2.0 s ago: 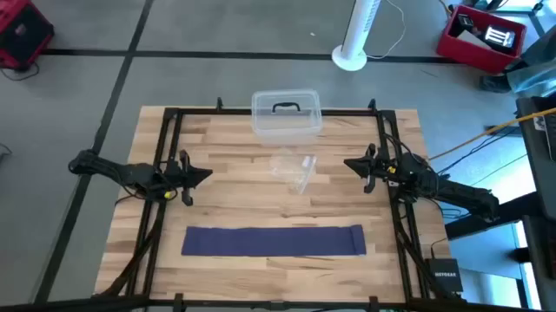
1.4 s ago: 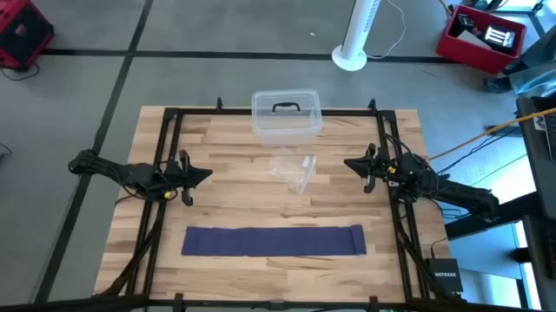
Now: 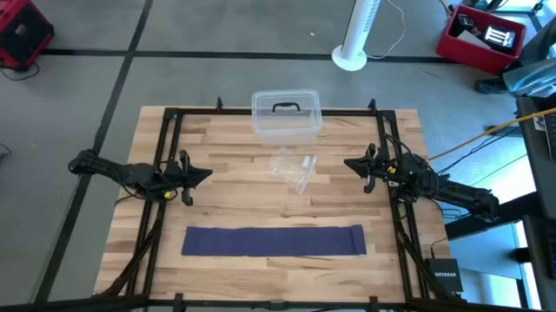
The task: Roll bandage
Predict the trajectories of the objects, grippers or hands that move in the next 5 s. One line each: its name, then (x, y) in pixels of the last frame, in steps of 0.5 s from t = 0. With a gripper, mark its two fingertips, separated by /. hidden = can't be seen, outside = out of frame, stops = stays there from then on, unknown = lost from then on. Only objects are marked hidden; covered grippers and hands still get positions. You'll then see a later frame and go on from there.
robot's left gripper: (214, 173)/(214, 173) (214, 173)/(214, 173) (214, 173)/(214, 173) (207, 166)/(207, 166) (217, 171)/(217, 171) (236, 183)/(236, 183) stops
robot's right gripper: (343, 162)/(344, 162) (343, 162)/(344, 162) (345, 160)/(345, 159) (350, 150)/(350, 150) (343, 156)/(343, 156) (339, 208)/(339, 208) (358, 247)/(359, 246) (353, 243)/(354, 241) (358, 237)/(363, 233) (357, 249)/(368, 241) (357, 248)/(364, 243)

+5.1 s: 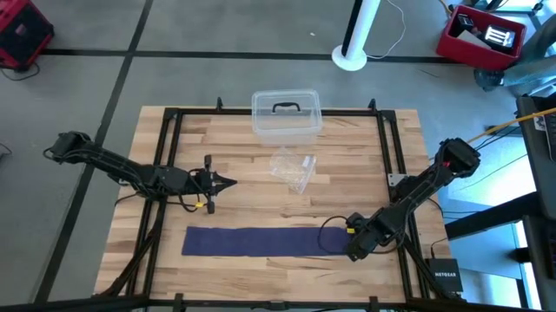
purple bandage strip: (274, 241) (263, 240) (259, 239) (256, 237) stops
robot's left gripper: (237, 183)/(237, 183) (246, 181)/(246, 181) (272, 176)/(272, 179) (288, 187)/(287, 197) (292, 187)/(291, 197) (294, 196)/(291, 205) (294, 191)/(291, 200) (293, 188)/(290, 197) (293, 194)/(289, 202) stops
robot's right gripper: (359, 247)/(362, 244) (330, 224)/(331, 221) (301, 190)/(301, 187) (303, 197)/(302, 194) (304, 204)/(303, 201) (304, 205)/(303, 202) (304, 205)/(303, 202) (303, 205)/(302, 202) stops

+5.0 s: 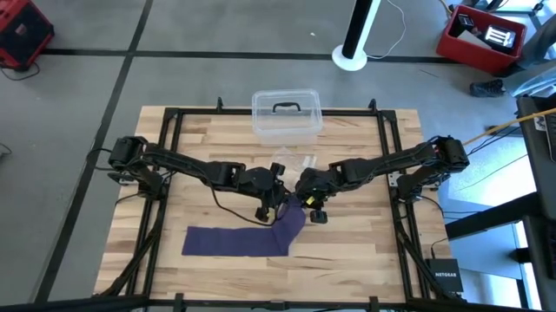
purple bandage strip: (252, 235) (254, 233) (256, 230) (258, 216) (259, 203) (262, 199) (267, 194) (272, 187) (275, 178) stops
robot's left gripper: (292, 197)/(290, 203) (292, 201)/(292, 202) (289, 174)/(289, 174) (290, 150)/(290, 150) (290, 150)/(290, 150) (287, 144)/(287, 145) (285, 143)/(285, 144) (276, 130)/(276, 131) (276, 118)/(276, 118) (277, 121)/(278, 122) (279, 127)/(279, 128)
robot's right gripper: (299, 203)/(299, 200) (299, 205)/(299, 202) (321, 194)/(321, 181) (317, 175)/(318, 162) (303, 176)/(304, 162) (299, 173)/(299, 172) (297, 170)/(298, 167) (318, 176)/(320, 162) (298, 187)/(299, 176) (290, 170)/(294, 161) (280, 166)/(283, 156)

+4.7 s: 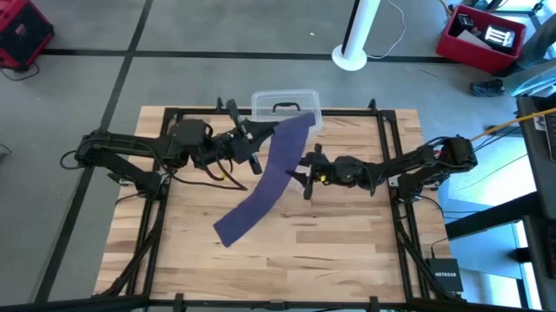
purple bandage strip: (271, 181) (279, 181) (286, 181) (294, 180) (296, 177) (298, 175) (296, 165) (287, 170) (283, 187) (283, 196) (283, 198)
robot's left gripper: (278, 125)/(278, 125) (279, 128)/(279, 129) (274, 113)/(274, 114) (274, 120)/(274, 120) (278, 146)/(278, 146) (282, 179)/(282, 179) (284, 196)/(284, 196) (274, 202)/(274, 202) (277, 204)/(277, 204) (277, 201)/(277, 201) (278, 196)/(278, 197)
robot's right gripper: (285, 170)/(288, 161) (277, 168)/(279, 160) (289, 199)/(289, 198) (297, 222)/(297, 222) (308, 215)/(308, 214) (302, 158)/(302, 158) (296, 104)/(296, 103) (275, 135)/(279, 126) (281, 171)/(285, 157) (292, 188)/(293, 174) (289, 201)/(288, 188)

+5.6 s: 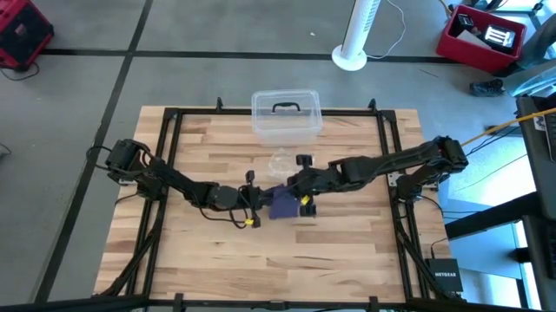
purple bandage strip: (283, 201) (283, 202) (283, 202) (285, 201) (287, 190) (287, 179) (288, 184) (295, 179) (301, 174) (301, 182) (301, 184)
clear plastic bag: (291, 170) (291, 170) (291, 170) (291, 170) (291, 171) (291, 173) (290, 178) (289, 183) stops
robot's left gripper: (278, 198)/(278, 198) (277, 200)/(278, 200) (278, 199)/(278, 200) (278, 199)/(278, 199) (277, 200)/(277, 200) (275, 208)/(275, 209) (277, 212)/(277, 213) (283, 178)/(283, 179) (287, 174)/(287, 174) stops
robot's right gripper: (287, 187)/(287, 186) (291, 195)/(290, 193) (293, 203)/(293, 196) (293, 195)/(293, 195) (294, 178)/(294, 178) (303, 141)/(304, 141) (311, 157)/(316, 147) (316, 172)/(319, 158) (313, 181)/(316, 167) (315, 188)/(315, 178) (315, 193)/(315, 188)

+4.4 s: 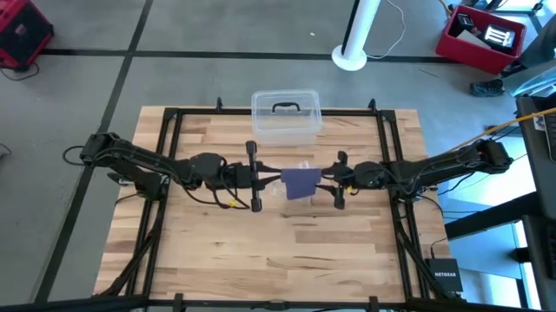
purple bandage strip: (301, 182) (301, 184) (301, 184) (290, 181) (287, 177) (290, 174) (289, 172) (289, 168) (288, 162) (293, 177) (296, 176)
robot's left gripper: (287, 173)/(287, 174) (287, 173)/(287, 174) (287, 173)/(287, 174) (269, 183)/(269, 184) (261, 153)/(261, 154) (270, 144)/(270, 144) (271, 142)/(271, 142) (271, 140)/(271, 140) (266, 114)/(266, 114) (267, 129)/(267, 129) (275, 161)/(275, 161)
robot's right gripper: (315, 186)/(316, 175) (316, 192)/(315, 187) (314, 190)/(314, 190) (324, 171)/(324, 171) (320, 177)/(322, 171) (307, 180)/(307, 165) (292, 181)/(294, 167) (285, 176)/(285, 174) (288, 205)/(288, 205) (291, 214)/(291, 214) (287, 160)/(287, 160)

